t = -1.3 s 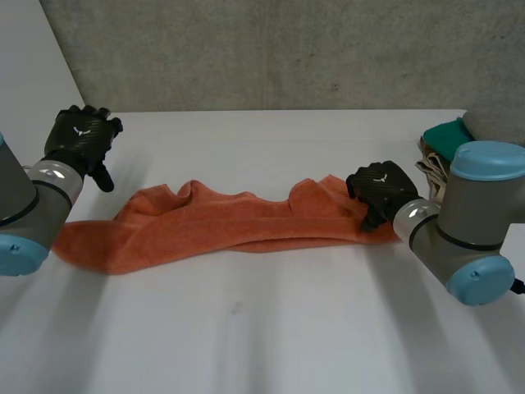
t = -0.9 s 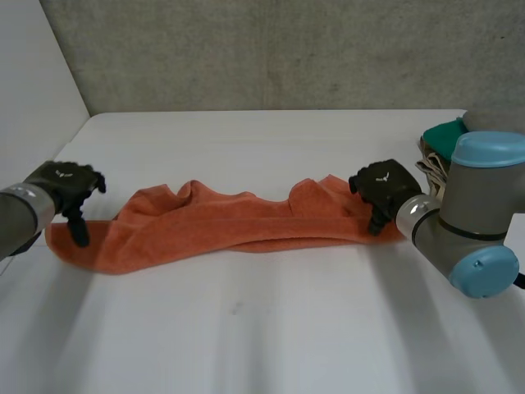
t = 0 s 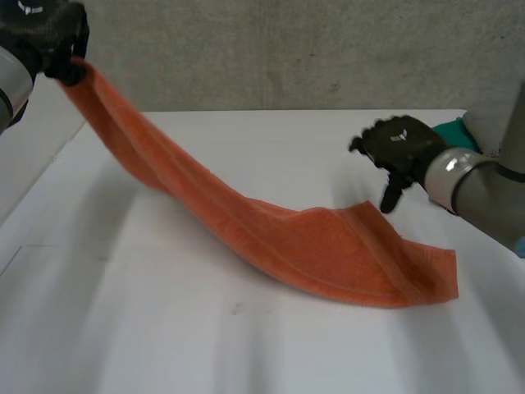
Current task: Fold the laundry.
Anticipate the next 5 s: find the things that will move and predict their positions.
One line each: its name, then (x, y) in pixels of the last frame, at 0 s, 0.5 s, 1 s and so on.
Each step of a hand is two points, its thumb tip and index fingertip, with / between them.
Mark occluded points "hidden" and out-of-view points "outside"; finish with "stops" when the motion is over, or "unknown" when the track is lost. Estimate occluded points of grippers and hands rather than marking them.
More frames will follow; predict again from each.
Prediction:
orange towel: (267, 219) (203, 164) (212, 112) (254, 186) (254, 187) (254, 188) (251, 185) (274, 240) (252, 80) (250, 112) (253, 169)
left robot hand: (77, 77)/(80, 59) (43, 20)/(51, 10) (48, 60)/(48, 39) (94, 175)/(98, 159) (88, 170)/(92, 155) (82, 165)/(86, 150) (78, 168)/(82, 153) (73, 280)/(100, 256) outside outside (89, 196)/(94, 181)
right robot hand: (385, 209)/(351, 149) (331, 153)/(319, 128) (358, 54)/(352, 32) (357, 213)/(351, 190) (371, 226)/(362, 196) (386, 239)/(373, 203) (393, 213)/(384, 193) (474, 275)/(443, 255) outside outside (418, 184)/(409, 169)

